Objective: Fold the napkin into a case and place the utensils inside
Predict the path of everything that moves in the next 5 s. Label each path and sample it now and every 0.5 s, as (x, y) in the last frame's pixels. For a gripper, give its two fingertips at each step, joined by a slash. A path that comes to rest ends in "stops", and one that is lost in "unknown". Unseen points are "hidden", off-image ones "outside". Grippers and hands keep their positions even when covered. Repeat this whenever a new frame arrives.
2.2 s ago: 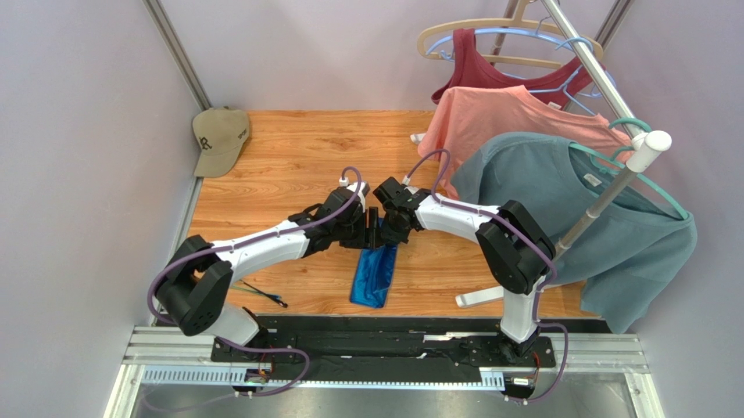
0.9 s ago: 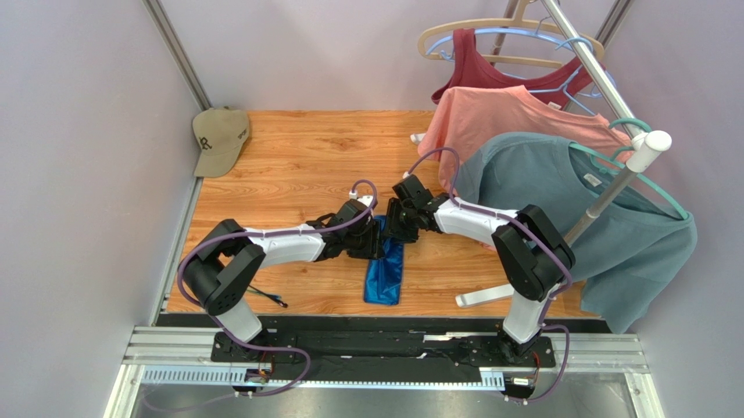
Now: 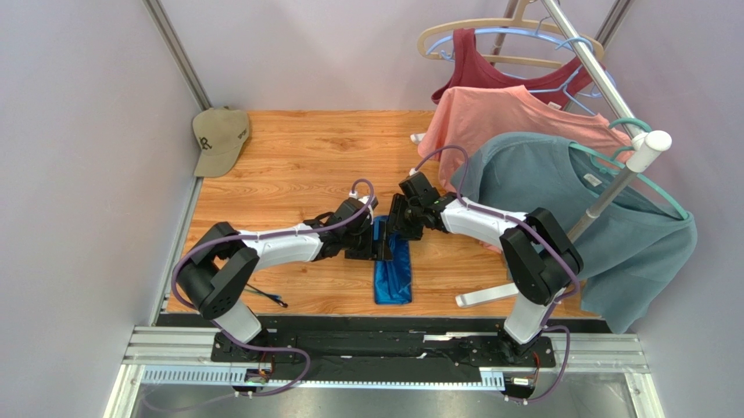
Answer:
robot's left gripper: (371, 256)/(392, 257) (379, 251)/(400, 252) (383, 249)/(401, 248) (385, 248)/(403, 246) (385, 248)/(403, 247) (385, 248)/(402, 247) (385, 248)/(402, 247) (381, 249)/(398, 247) (370, 251)/(386, 248) (369, 250)/(385, 247) (366, 242)/(382, 239)
robot's right gripper: (384, 233)/(398, 237) (386, 230)/(397, 235) (388, 225)/(403, 229) (390, 218)/(410, 220) (397, 218)/(410, 219) (400, 215)/(414, 216) (401, 217)/(412, 219) (400, 221)/(413, 221) (395, 217)/(401, 216) (392, 221)/(401, 219) (396, 221)/(396, 221)

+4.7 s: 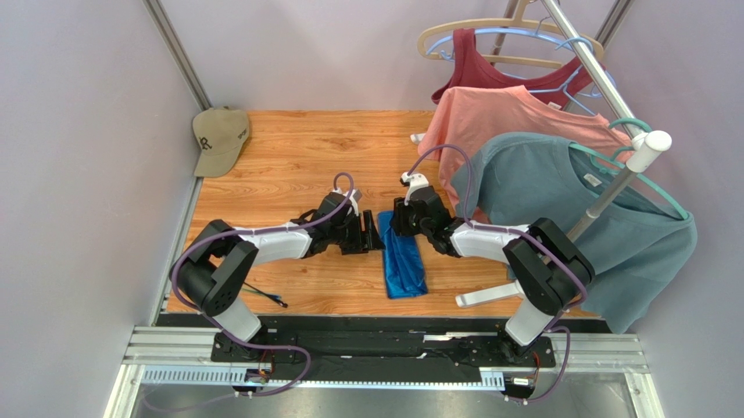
blue napkin: (402, 257) (402, 257) (404, 262) (406, 266) (406, 267) (403, 271) (398, 272) (389, 271) (382, 268) (375, 262) (371, 253)
robot's left gripper: (368, 249)/(384, 246) (372, 227)/(383, 226) (375, 220)/(384, 222) (386, 223)/(395, 226) (383, 227)/(391, 230) (388, 230)/(388, 230) (390, 228)/(390, 228) (389, 231)/(389, 231) (389, 230)/(389, 230) (381, 226)/(391, 228) (356, 240)/(371, 241)
robot's right gripper: (392, 223)/(399, 221) (396, 221)/(396, 221) (401, 224)/(401, 224) (401, 226)/(401, 226) (399, 227)/(399, 227) (396, 236)/(396, 236) (391, 242)/(391, 242) (387, 239)/(387, 239) (386, 233)/(386, 233) (384, 227)/(384, 227) (383, 223)/(383, 223)

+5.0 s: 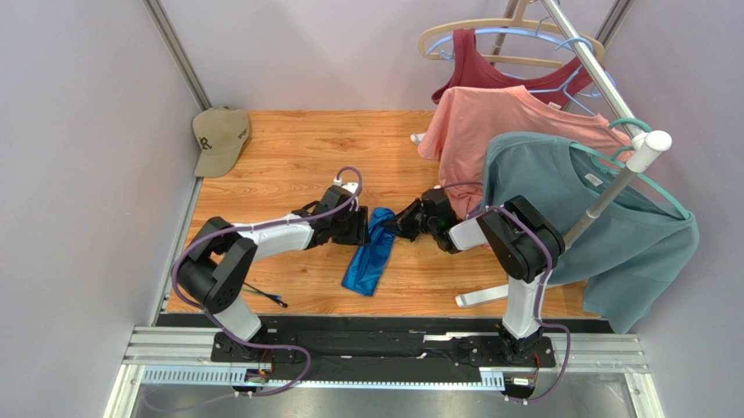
blue napkin: (371, 252) (381, 253) (396, 258) (402, 259) (401, 260) (401, 260) (401, 260) (404, 262) (402, 261) (396, 260) (394, 260)
robot's left gripper: (356, 239)/(370, 240) (377, 251)/(379, 251) (396, 259)/(396, 259) (383, 256)/(396, 255) (388, 216)/(390, 217) (383, 226)/(389, 228) (388, 228)/(388, 228) (390, 225)/(390, 225) (392, 226)/(392, 226) (389, 226)/(389, 226) (382, 218)/(384, 218)

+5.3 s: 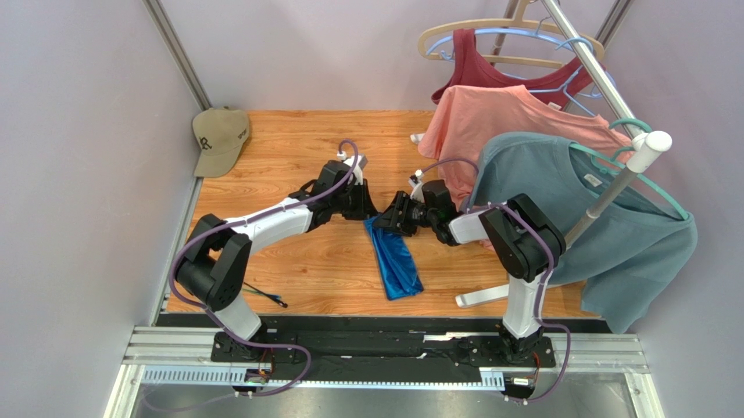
blue napkin: (394, 259) (398, 260) (400, 261) (400, 261) (404, 261) (407, 261) (409, 262) (410, 263) stops
robot's left gripper: (376, 212)/(376, 212) (369, 217)/(369, 217) (378, 226)/(378, 226) (375, 228)/(375, 228) (378, 234)/(378, 234) (379, 234)/(379, 234) (381, 226)/(383, 226) (383, 229)/(383, 229) (390, 230)/(390, 230) (386, 237)/(386, 237) (387, 238)/(387, 238)
robot's right gripper: (374, 223)/(382, 228) (381, 228)/(389, 232) (390, 229)/(391, 230) (392, 229)/(392, 229) (387, 226)/(387, 226) (381, 230)/(381, 230) (384, 229)/(384, 229) (384, 230)/(384, 230) (384, 232)/(384, 232) (388, 235)/(388, 235) (393, 237)/(393, 237)

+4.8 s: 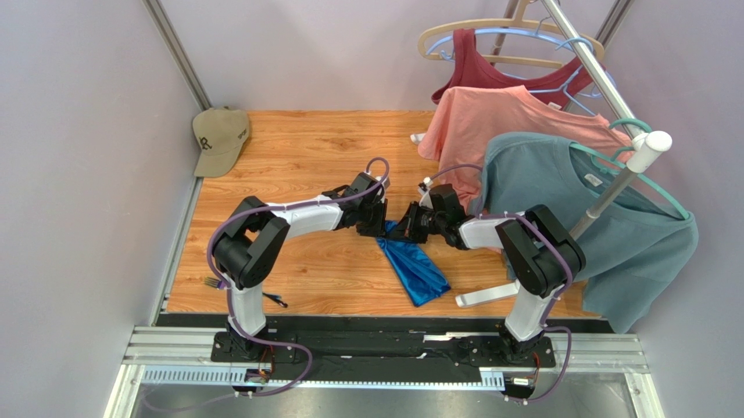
robot's left gripper: (387, 237)/(387, 237) (387, 238)/(387, 238) (388, 240)/(388, 240) (389, 233)/(391, 234) (379, 235)/(387, 236) (404, 285)/(404, 285) (416, 289)/(416, 289) stops
robot's right gripper: (388, 236)/(388, 236) (398, 235)/(398, 235) (387, 240)/(387, 240) (392, 241)/(392, 241) (420, 241)/(423, 241) (444, 261)/(447, 262) (438, 274)/(439, 274) (430, 281)/(431, 281) (421, 279)/(438, 276) (426, 286)/(446, 279) (436, 281)/(441, 279)

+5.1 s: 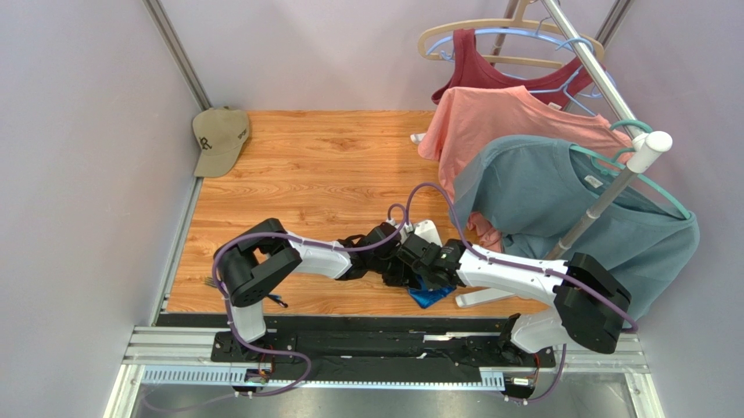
blue napkin: (421, 268) (416, 269) (411, 269) (410, 268) (409, 266) (407, 266) (405, 267) (404, 267) (401, 266) (397, 264) (389, 257)
robot's left gripper: (421, 288)/(421, 288) (422, 288)/(422, 288) (412, 281)/(412, 281) (408, 287)/(408, 287) (409, 287)/(409, 287) (392, 261)/(392, 261) (403, 256)/(403, 256) (399, 255)/(399, 255) (399, 254)/(399, 254) (388, 237)/(388, 237) (382, 236)/(382, 236)
robot's right gripper: (437, 279)/(438, 279) (420, 283)/(420, 283) (421, 284)/(421, 284) (418, 286)/(418, 286) (409, 290)/(409, 290) (406, 290)/(407, 290) (404, 292)/(406, 292) (403, 297)/(412, 297) (405, 266)/(407, 267) (407, 284)/(407, 284) (402, 275)/(402, 275)

